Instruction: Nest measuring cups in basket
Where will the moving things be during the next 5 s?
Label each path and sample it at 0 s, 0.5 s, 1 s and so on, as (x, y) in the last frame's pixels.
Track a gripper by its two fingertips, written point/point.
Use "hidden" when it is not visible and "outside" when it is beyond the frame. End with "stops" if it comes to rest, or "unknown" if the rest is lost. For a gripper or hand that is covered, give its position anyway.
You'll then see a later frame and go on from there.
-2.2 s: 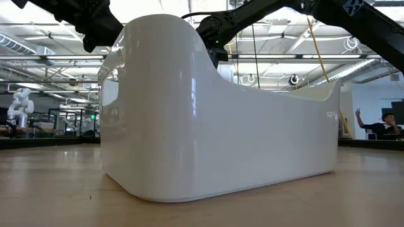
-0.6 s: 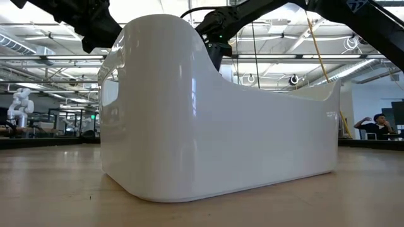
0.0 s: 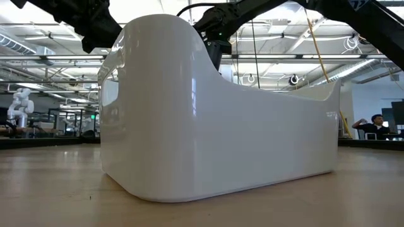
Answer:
robot's right gripper: (198, 135)/(187, 134) (199, 135)/(189, 134) (193, 133)/(186, 132) (193, 132)/(186, 131) (197, 131)/(186, 131) (201, 132)/(191, 133) (194, 134)/(186, 134) (193, 135)/(187, 134) (191, 128)/(185, 128) (190, 120)/(184, 121) (203, 124)/(197, 125)

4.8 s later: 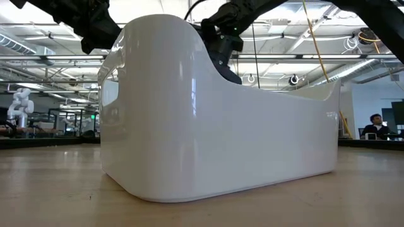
stack of colorful measuring cups: hidden hidden hidden hidden hidden hidden hidden hidden (208, 62) (197, 23) (208, 92)
robot's right gripper: (195, 119)/(189, 120) (213, 131)/(200, 131) (211, 126)/(195, 125) (214, 142)/(204, 141) (216, 142)/(208, 142) (215, 139)/(208, 139) (210, 108)/(204, 109) (215, 110)/(208, 112) (229, 73)/(221, 76) (235, 39)/(222, 45) (233, 101)/(219, 104)

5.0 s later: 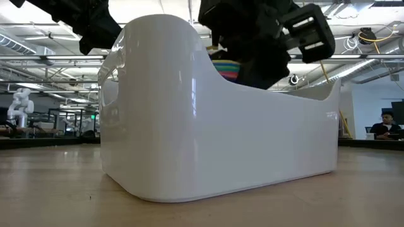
robot's left gripper: (128, 48)/(130, 39) (130, 52)/(132, 43) (132, 52)/(134, 43) outside (116, 27)/(116, 26) (114, 52)/(114, 52) stops
robot's right gripper: (233, 101)/(219, 104) (258, 101)/(223, 110) (252, 23)/(220, 39) outside outside (308, 34)/(308, 34) (306, 40)/(306, 40) stops

